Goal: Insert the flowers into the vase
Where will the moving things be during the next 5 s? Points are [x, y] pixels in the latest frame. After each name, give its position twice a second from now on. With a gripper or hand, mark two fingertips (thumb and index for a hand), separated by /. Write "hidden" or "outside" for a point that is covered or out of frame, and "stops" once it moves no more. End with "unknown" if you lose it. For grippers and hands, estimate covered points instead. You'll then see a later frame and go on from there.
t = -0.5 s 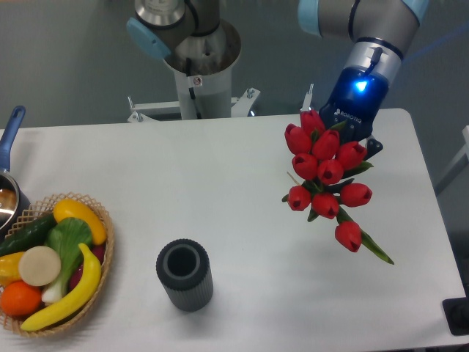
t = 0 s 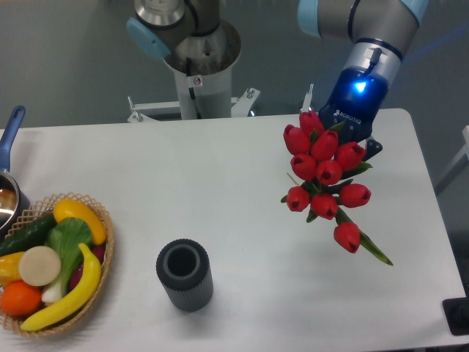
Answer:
red tulip bouquet: [327, 180] [300, 182] [273, 183] [226, 169] [205, 190] [183, 211] [175, 227] [178, 241] [183, 252] [183, 257] [184, 261]
gripper: [324, 188]/[308, 181] [320, 188]/[305, 180] [278, 203]/[263, 193] [232, 195]/[219, 183] [191, 219]/[180, 205] [183, 234]/[172, 219] [178, 244]/[169, 229] [181, 250]/[171, 236] [186, 262]/[177, 248] [183, 261]/[174, 248] [185, 266]/[177, 253]

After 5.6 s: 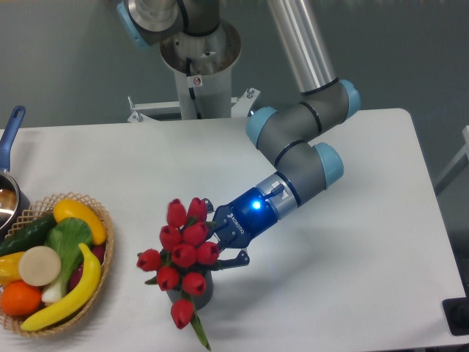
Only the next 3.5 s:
red tulip bouquet: [182, 265] [178, 267] [183, 266] [183, 266] [183, 266] [181, 263] [173, 251] [163, 240]
dark grey ribbed vase: [185, 275] [185, 275] [185, 275] [185, 275] [185, 275] [183, 273] [176, 265] [168, 254]
human hand: outside outside outside outside outside outside [207, 265]/[159, 273] [204, 256]/[152, 264]
gripper: [187, 269]/[178, 255] [192, 272]/[177, 250] [203, 277]/[178, 240] [213, 269]/[184, 230] [254, 238]/[219, 207] [312, 195]/[270, 176] [358, 156]/[312, 142] [358, 135]/[322, 112]

